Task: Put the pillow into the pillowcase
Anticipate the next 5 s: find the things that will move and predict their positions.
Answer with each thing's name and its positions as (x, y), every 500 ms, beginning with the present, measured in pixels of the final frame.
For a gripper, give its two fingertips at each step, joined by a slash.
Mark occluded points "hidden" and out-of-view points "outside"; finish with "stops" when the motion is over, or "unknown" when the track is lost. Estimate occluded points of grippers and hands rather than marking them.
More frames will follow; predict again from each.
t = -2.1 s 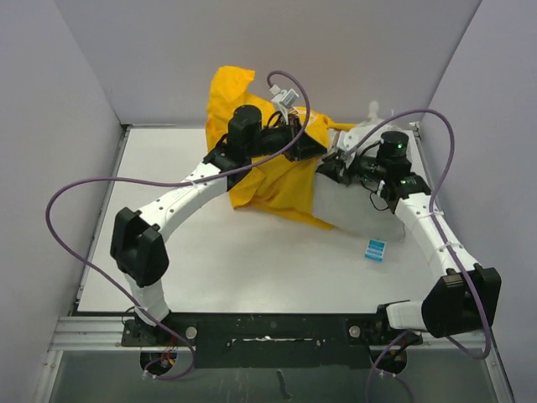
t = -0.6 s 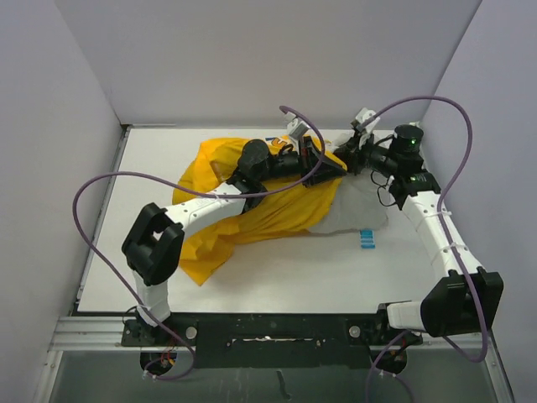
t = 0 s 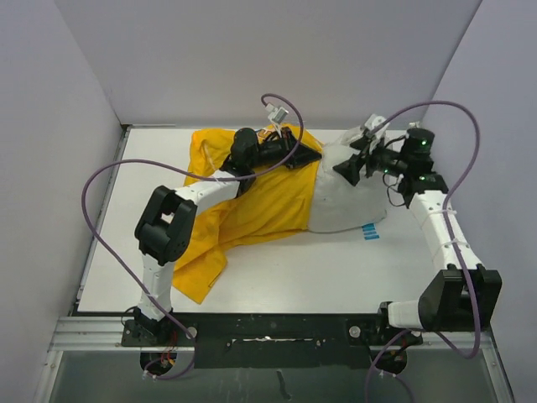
white pillow: (307, 183) (307, 176) (297, 180) (305, 185) (307, 190) (307, 193) (307, 188) (291, 191) (282, 198) (284, 203) (284, 203)
yellow pillowcase: (247, 200) (247, 191) (243, 185) (280, 140) (283, 139) (284, 139) (284, 139) (256, 165) (234, 184) stops
robot's left gripper: (321, 155)/(321, 155) (315, 141)/(316, 141) (323, 143)/(324, 143) (327, 156)/(328, 156) (259, 183)/(272, 185) (245, 213)/(258, 207) (265, 205)/(266, 205) (292, 211)/(293, 212) (264, 260)/(269, 260) (259, 191)/(275, 203) (281, 156)/(299, 169)
robot's right gripper: (334, 167)/(350, 145) (352, 190)/(363, 162) (316, 181)/(316, 179) (328, 191)/(329, 190) (334, 202)/(341, 169) (308, 229)/(298, 199) (303, 208)/(303, 206) (300, 143)/(301, 141) (294, 239)/(289, 217) (338, 202)/(349, 175) (334, 203)/(336, 200)

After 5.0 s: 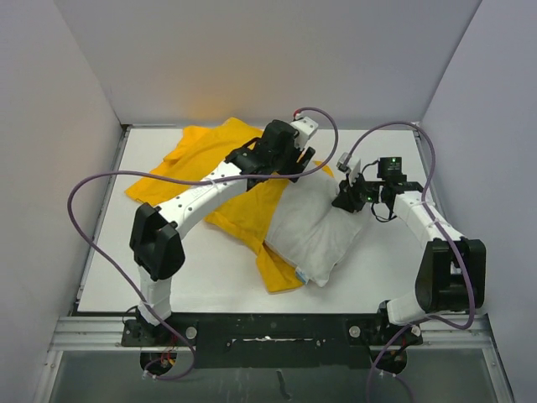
white pillow: (284, 203) (284, 203) (290, 207) (286, 211) (278, 214) (270, 217) (262, 213) (236, 191) (235, 192) (235, 199) (277, 193)
yellow pillowcase: (230, 185) (230, 185) (241, 186) (241, 185) (238, 182) (235, 180) (230, 175) (223, 175) (223, 176) (228, 178) (312, 167)
robot's left gripper: (282, 155)/(299, 168) (286, 165)/(289, 168) (311, 174)/(312, 175) (315, 182)/(316, 182) (291, 180)/(306, 197) (338, 209)/(352, 242) (316, 222)/(317, 223) (258, 164)/(259, 166) (254, 169)/(254, 171) (249, 185)/(250, 186) (255, 185)/(258, 198)
robot's right gripper: (333, 203)/(336, 200) (334, 203)/(335, 200) (327, 194)/(328, 192) (307, 209)/(308, 208) (336, 200)/(341, 177) (365, 188)/(381, 178) (362, 193)/(377, 185) (325, 212)/(335, 198) (283, 194)/(293, 179) (284, 203)/(284, 203) (302, 223)/(302, 222)

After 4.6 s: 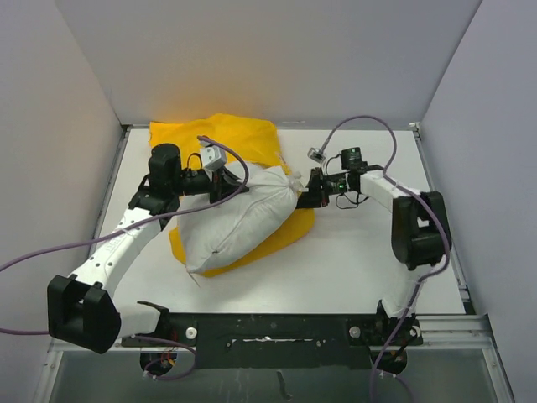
white pillow: (235, 201) (292, 190) (298, 190) (303, 194) (316, 208) (319, 212) (319, 212) (317, 212) (315, 213) stops
yellow pillowcase: (230, 178) (341, 163) (355, 169) (363, 179) (376, 214) (379, 222) (379, 222) (377, 217) (374, 210) (371, 204) (373, 208)
robot's left gripper: (248, 185)/(249, 187) (253, 186)/(262, 210) (242, 210)/(256, 220) (264, 225)/(268, 226) (255, 232)/(270, 239) (233, 219)/(251, 222) (248, 233)/(264, 234) (264, 234)/(266, 235) (283, 233)/(285, 234) (281, 252)/(284, 257) (238, 218)/(255, 227)
robot's right gripper: (292, 206)/(292, 206) (304, 220)/(304, 219) (305, 222)/(305, 221) (290, 243)/(289, 241) (326, 268)/(316, 247) (337, 240)/(342, 222) (332, 230)/(336, 222) (323, 225)/(324, 223) (288, 203)/(288, 201) (332, 248)/(331, 240) (320, 187)/(327, 168)

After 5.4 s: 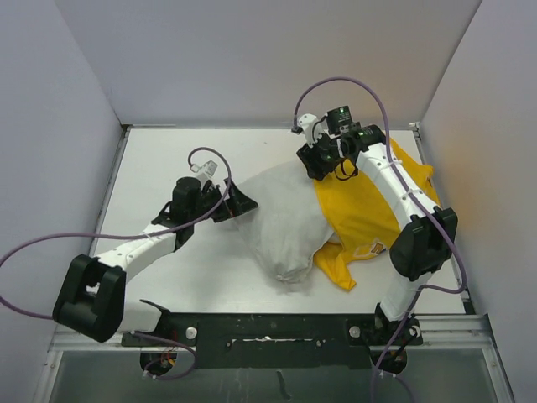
white pillow: (312, 213) (322, 210) (311, 202) (315, 196) (317, 195) (318, 194) (317, 188) (314, 190) (308, 197) (297, 198) (299, 201)
yellow pillowcase: (373, 208) (374, 203) (325, 170) (343, 168) (352, 170) (352, 170) (352, 167) (350, 168) (339, 172) (316, 168) (303, 165)
robot's left gripper: (239, 211)/(257, 204) (274, 201)/(275, 201) (291, 206)/(291, 207) (267, 215)/(278, 220) (244, 220)/(260, 228) (271, 253)/(291, 257) (302, 234)/(310, 236) (299, 228)/(300, 230) (300, 256)/(301, 258) (271, 254)/(277, 268) (227, 197)/(250, 209)
robot's right gripper: (309, 175)/(318, 164) (299, 167)/(300, 166) (275, 179)/(275, 178) (306, 205)/(310, 187) (350, 227)/(364, 209) (361, 211)/(367, 206) (343, 205)/(344, 203) (335, 190)/(335, 188) (301, 184)/(302, 182) (336, 218)/(341, 207) (316, 238)/(310, 202)

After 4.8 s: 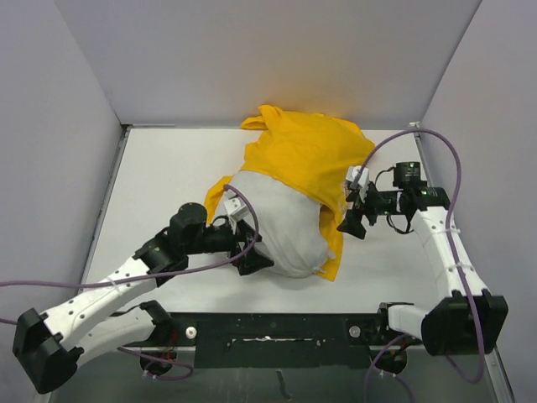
white pillow: (290, 198) (309, 203) (327, 208) (327, 208) (329, 206) (332, 198) (326, 194) (322, 207) (314, 214) (302, 210) (291, 207)
yellow pillowcase: (304, 166) (302, 163) (300, 160) (298, 163) (298, 163) (298, 160) (287, 164) (281, 176) (270, 186) (252, 192) (234, 199)
robot's left gripper: (262, 238)/(274, 261) (216, 210)/(232, 210) (304, 260)/(314, 268) (251, 225)/(271, 231) (268, 228)/(282, 228) (290, 236)/(291, 236) (301, 254)/(302, 254) (289, 264)/(290, 264) (296, 268)/(296, 268) (303, 277)/(304, 278) (270, 264)/(281, 277)
robot's right gripper: (337, 228)/(345, 200) (299, 256)/(290, 224) (381, 219)/(388, 206) (327, 248)/(321, 212) (310, 243)/(304, 212) (310, 211)/(310, 209) (299, 214)/(301, 200) (315, 237)/(306, 205) (331, 227)/(331, 225) (300, 218)/(301, 213) (318, 236)/(314, 205)

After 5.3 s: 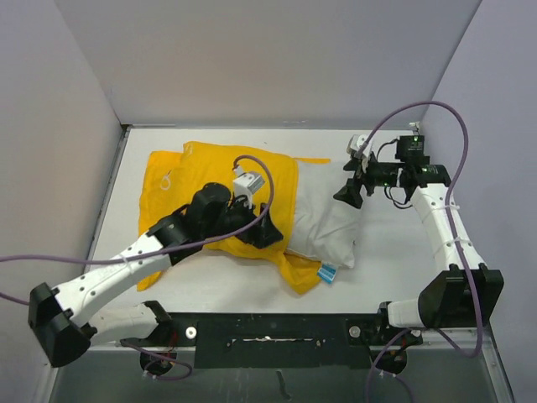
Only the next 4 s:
white pillow: (284, 205) (284, 205) (284, 205) (284, 205) (284, 205) (285, 208) (288, 211) (286, 214) (284, 217)
yellow pillowcase: (223, 203) (223, 203) (223, 203) (223, 203) (223, 203) (227, 202) (234, 200) stops
robot's left gripper: (265, 227)/(282, 236) (283, 189)/(296, 196) (286, 182)/(296, 188) (285, 183)/(301, 193) (289, 186)/(292, 189) (301, 192)/(302, 193) (318, 191)/(319, 192) (302, 215)/(302, 215) (306, 210)/(307, 210)
robot's right gripper: (333, 196)/(342, 169) (325, 196)/(329, 191) (326, 194)/(327, 192) (325, 194)/(327, 192) (325, 194)/(327, 192) (321, 197)/(323, 194) (310, 201)/(310, 200) (332, 201)/(337, 172) (322, 216)/(323, 210)

